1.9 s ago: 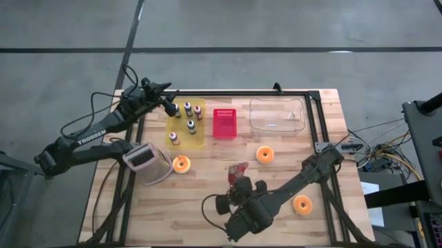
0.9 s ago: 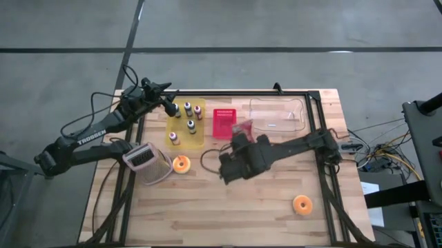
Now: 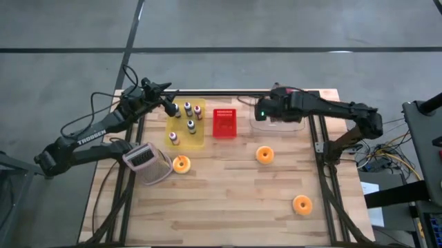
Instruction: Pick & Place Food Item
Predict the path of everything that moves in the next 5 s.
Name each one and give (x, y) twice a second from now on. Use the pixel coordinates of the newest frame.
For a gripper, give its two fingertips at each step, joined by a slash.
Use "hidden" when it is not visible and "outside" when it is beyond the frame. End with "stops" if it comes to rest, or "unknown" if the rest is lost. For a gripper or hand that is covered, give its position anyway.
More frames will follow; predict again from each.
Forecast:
red snack packet: (282, 100) (278, 107) (278, 115) (278, 120) stops
robot's right gripper: (274, 107)/(274, 107) (272, 104)/(272, 104) (272, 116)/(272, 116) (272, 121)/(272, 121) (271, 124)/(271, 124) (269, 124)/(270, 124) (266, 123)/(270, 123) (265, 123)/(271, 123) (263, 122)/(271, 123) (262, 123)/(270, 124) (262, 117)/(268, 118)

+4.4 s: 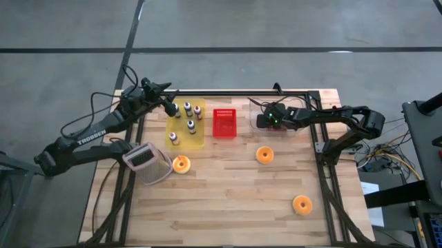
robot's right gripper: (262, 123)/(270, 124) (262, 120)/(268, 120) (261, 112)/(265, 112) (251, 124)/(249, 119) (241, 153)/(239, 146) (235, 159)/(235, 154) (235, 160)/(235, 156) (236, 158)/(239, 154) (239, 157)/(243, 153) (255, 153)/(261, 150) (256, 156)/(262, 154)

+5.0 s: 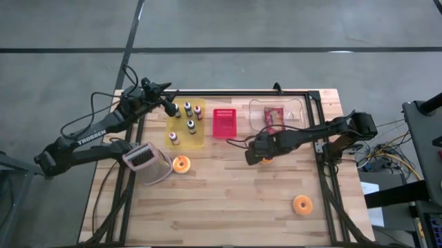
orange donut: (264, 154) (264, 154) (264, 154) (263, 153) hidden hidden (230, 118) (228, 117) (225, 115) stops
robot's right gripper: (256, 156)/(262, 154) (257, 157)/(263, 156) (255, 159)/(261, 157) (256, 158)/(259, 157) (248, 151)/(250, 149) (230, 125)/(232, 124) (220, 120)/(223, 119) (214, 119)/(219, 116) (214, 119)/(221, 115) stops

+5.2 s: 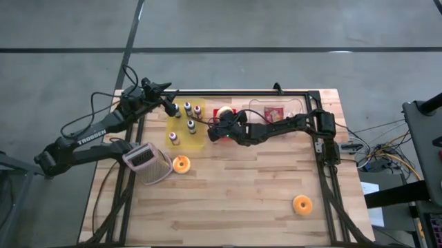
robot's right gripper: (214, 120)/(223, 115) (214, 122)/(222, 117) (216, 123)/(224, 118) (216, 121)/(226, 117) (221, 128)/(230, 123) (221, 129)/(230, 124) (221, 130)/(230, 125) (241, 146)/(250, 142) (265, 178)/(276, 174) (280, 199)/(291, 197) (290, 209)/(301, 208)

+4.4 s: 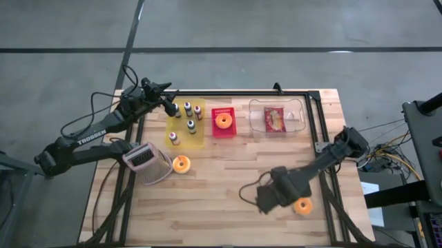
orange donut: (302, 205) hidden hidden hidden hidden hidden hidden hidden (267, 150) hidden hidden
robot's right gripper: (276, 194)/(287, 193) (290, 208)/(301, 207) (292, 210)/(302, 209) (291, 209)/(301, 208) (291, 210)/(300, 209) (293, 209)/(298, 209) (288, 207)/(294, 207) (280, 187)/(286, 185) (262, 160)/(268, 158) (248, 138)/(254, 136) (247, 147)/(253, 144)

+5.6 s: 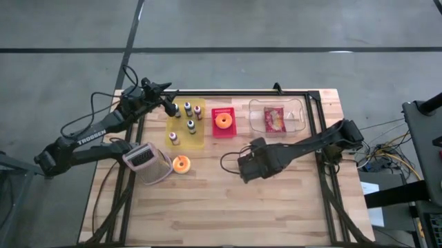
orange donut: hidden (251, 159) (247, 162) (246, 162) (246, 162) (246, 162) (246, 161) (243, 155) (234, 135) (228, 118) (226, 121)
robot's right gripper: (251, 155)/(260, 152) (248, 159)/(260, 157) (247, 163)/(258, 162) (248, 162)/(258, 161) (247, 161)/(254, 160) (248, 161)/(251, 161) (248, 161)/(251, 161) (244, 158)/(247, 157) (237, 133)/(239, 132) (229, 118)/(232, 117) (226, 122)/(229, 120)

